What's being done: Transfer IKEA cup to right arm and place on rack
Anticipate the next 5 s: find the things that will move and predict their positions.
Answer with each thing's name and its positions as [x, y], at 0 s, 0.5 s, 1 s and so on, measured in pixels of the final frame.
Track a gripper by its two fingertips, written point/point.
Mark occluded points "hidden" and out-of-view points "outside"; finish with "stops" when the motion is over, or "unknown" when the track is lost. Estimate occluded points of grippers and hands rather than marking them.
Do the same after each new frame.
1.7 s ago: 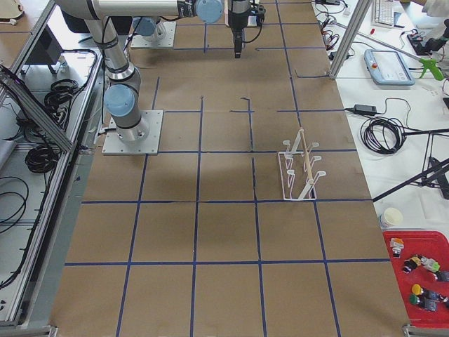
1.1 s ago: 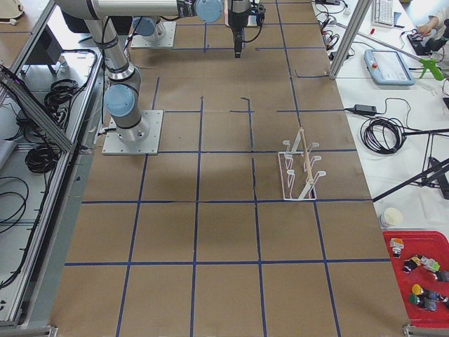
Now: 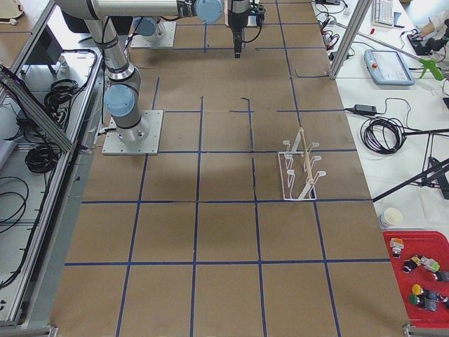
robot's left gripper: outside outside outside outside outside/[257, 0] [256, 4]/[257, 12] [256, 12]/[257, 19] [255, 15]/[256, 22] stops

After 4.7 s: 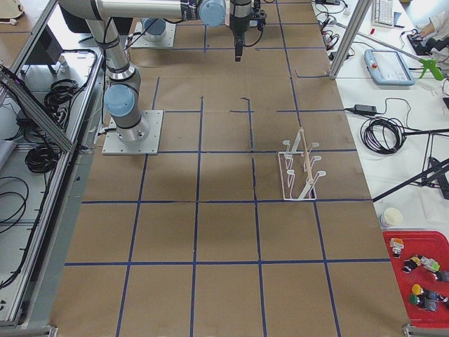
robot's left gripper: [254, 16]/[255, 21] [255, 18]/[255, 18] [256, 15]/[256, 15] [257, 10]/[257, 10] outside outside [261, 4]/[261, 4] [267, 17]/[267, 17] [270, 28]/[270, 28] [269, 30]/[269, 30] [263, 27]/[263, 27]
robot's right gripper: [237, 47]/[238, 61] [238, 46]/[238, 60] [238, 46]/[238, 60] [239, 46]/[239, 60] [241, 45]/[241, 59] [263, 42]/[262, 57] [272, 37]/[267, 55] [260, 31]/[253, 50] [246, 27]/[239, 46] [247, 30]/[240, 48] [258, 34]/[250, 52]

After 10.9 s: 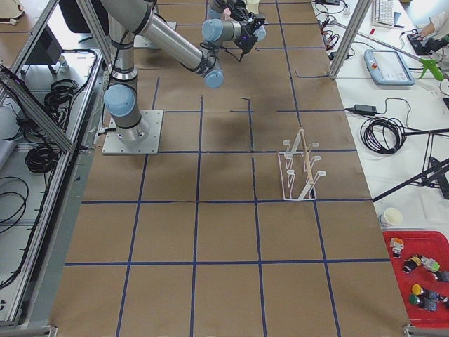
light blue cup: [257, 29] [258, 29] [259, 29] [259, 29] [263, 33] [271, 42] [281, 59] [291, 75] [303, 90] [315, 104] [321, 115]
robot's left gripper: [251, 29]/[251, 29] [251, 29]/[251, 29] [251, 29]/[251, 29] [257, 28]/[246, 27] [261, 16]/[248, 14] [267, 6]/[258, 3] [269, 3]/[265, 1] outside/[268, 1] outside/[261, 2] outside/[251, 0] outside
robot's right gripper: [267, 25]/[257, 40] [267, 25]/[258, 38] [267, 26]/[259, 37] [267, 26]/[260, 37] [269, 27]/[262, 38] [278, 36]/[273, 50] [284, 51]/[283, 66] [295, 70]/[297, 83] [307, 90]/[310, 103] [321, 99]/[327, 109] [333, 108]/[340, 117]

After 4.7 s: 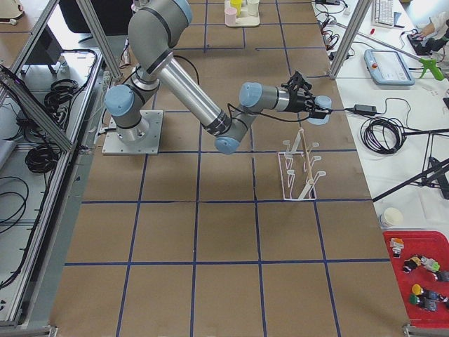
light blue cup: [320, 110] [322, 119] [324, 127] [323, 132] [321, 137] [318, 139] [317, 142] [316, 145] [315, 149] stops
robot's right gripper: [326, 102]/[333, 112] [335, 114]/[342, 124] [332, 121]/[338, 132] [328, 125]/[334, 136] [327, 130]/[332, 141] [323, 132]/[328, 144] [323, 132]/[328, 145] [322, 129]/[328, 146] [324, 127]/[330, 145] [328, 121]/[334, 140] [330, 107]/[337, 125]

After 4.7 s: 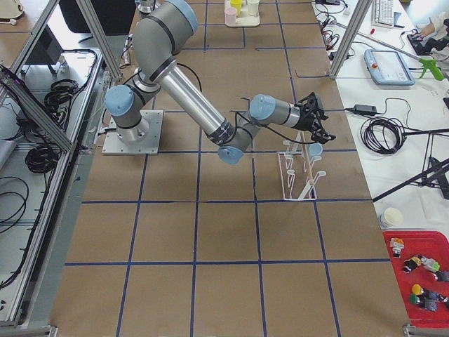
pink cup: [231, 16] [231, 16] [231, 16] [231, 16] [231, 16] [231, 15] [231, 13] [232, 12] hidden hidden [265, 1]
robot's left gripper: outside outside outside/[234, 6] [231, 9]/[232, 17] [230, 14]/[232, 21] [231, 16]/[232, 22] [231, 18]/[231, 20] [233, 16]/[233, 16] [239, 4]/[239, 4] outside outside
robot's right gripper: [329, 117]/[335, 136] [330, 94]/[339, 112] [325, 63]/[335, 80] [316, 51]/[321, 72] [307, 34]/[308, 57] [293, 28]/[289, 50] [288, 25]/[281, 45] [292, 19]/[285, 39] [291, 19]/[284, 37] stops

